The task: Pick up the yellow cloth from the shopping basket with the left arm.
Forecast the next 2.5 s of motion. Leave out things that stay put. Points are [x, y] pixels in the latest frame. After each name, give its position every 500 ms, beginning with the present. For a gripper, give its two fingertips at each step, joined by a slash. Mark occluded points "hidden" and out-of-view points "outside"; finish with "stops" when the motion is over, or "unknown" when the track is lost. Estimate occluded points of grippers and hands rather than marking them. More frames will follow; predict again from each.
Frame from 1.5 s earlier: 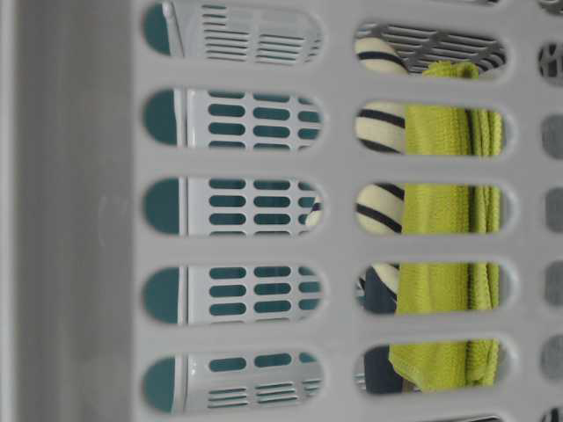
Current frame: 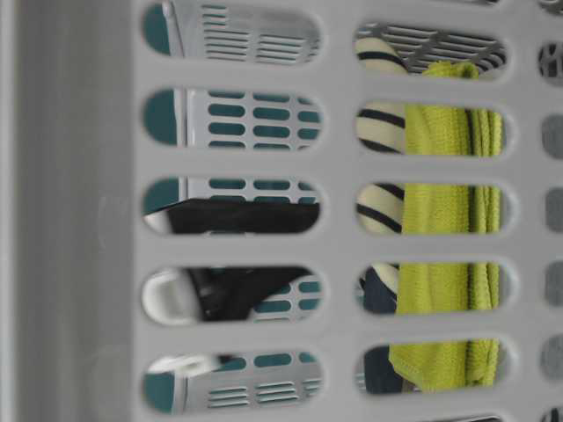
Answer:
yellow cloth: [447, 229] [417, 220] [387, 211] hidden hidden hidden
black robot gripper: [354, 220]/[343, 246] [371, 218]/[363, 233] [389, 215]/[382, 220] outside outside outside

